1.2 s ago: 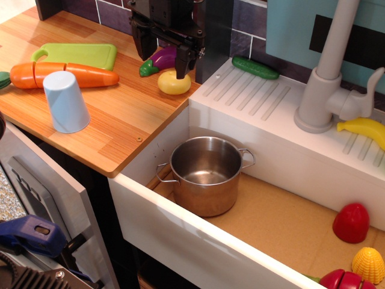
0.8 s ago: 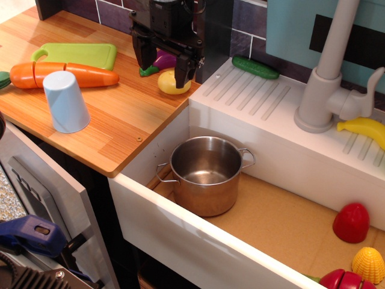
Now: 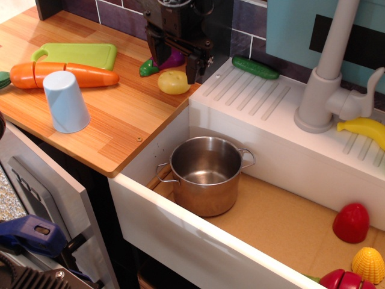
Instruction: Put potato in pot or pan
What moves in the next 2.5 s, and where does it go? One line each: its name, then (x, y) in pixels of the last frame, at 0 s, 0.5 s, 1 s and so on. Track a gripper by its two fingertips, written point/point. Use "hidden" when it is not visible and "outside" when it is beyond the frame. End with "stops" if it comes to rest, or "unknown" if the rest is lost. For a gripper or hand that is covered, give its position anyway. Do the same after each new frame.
yellow potato: (174, 82) (174, 83) (174, 84) (178, 89) (184, 95) (191, 101)
black robot gripper: (159, 65)/(191, 84) (161, 70)/(191, 87) (162, 77)/(191, 95) (164, 88)/(194, 105) (169, 99)/(199, 113) (173, 109)/(204, 122)

